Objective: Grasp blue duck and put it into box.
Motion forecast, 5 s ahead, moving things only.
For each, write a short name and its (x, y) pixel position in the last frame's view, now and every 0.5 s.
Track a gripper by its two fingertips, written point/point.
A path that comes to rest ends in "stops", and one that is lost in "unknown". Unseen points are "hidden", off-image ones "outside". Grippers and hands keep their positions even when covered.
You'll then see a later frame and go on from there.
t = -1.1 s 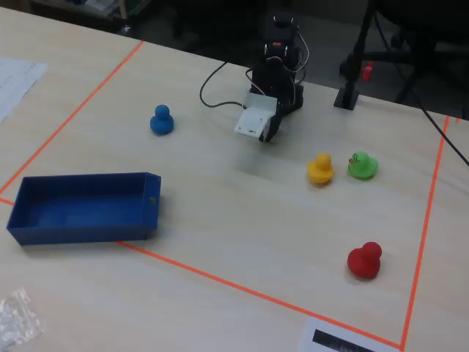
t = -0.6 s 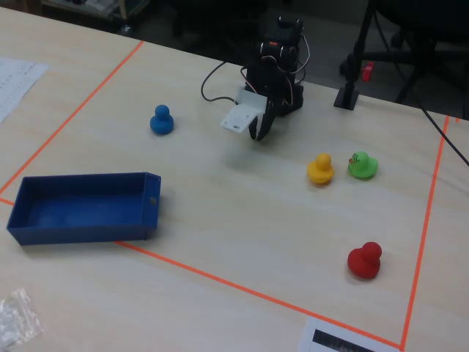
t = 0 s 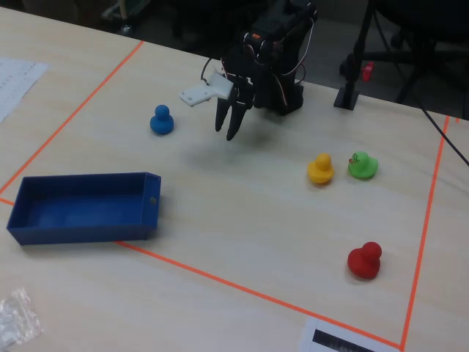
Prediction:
blue rubber duck: (162, 121) (162, 121) (162, 121) (162, 121) (162, 121) (162, 121) (162, 121) (162, 121) (152, 113) (139, 103) (140, 120)
gripper: (217, 135)/(225, 141) (188, 115)/(195, 124) (139, 66)/(143, 77) (130, 71)/(132, 86) (140, 95)/(144, 110) (138, 95)/(142, 111) (142, 100)/(145, 115) (155, 112)/(159, 127) (158, 114)/(159, 117) (125, 100)/(125, 102) (119, 100)/(119, 101)

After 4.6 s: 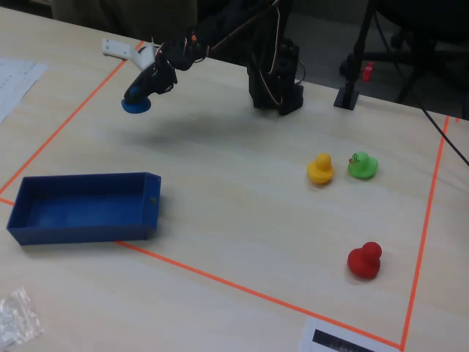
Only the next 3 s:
blue rubber duck: (136, 101) (141, 124) (115, 158) (93, 193) (106, 207) (110, 207) (110, 207)
gripper: (123, 100)/(123, 101) (120, 106)/(121, 107) (103, 172)/(104, 173) (70, 186)/(75, 193) (127, 146)/(129, 148) (228, 140)/(228, 140) (252, 139)/(252, 139)

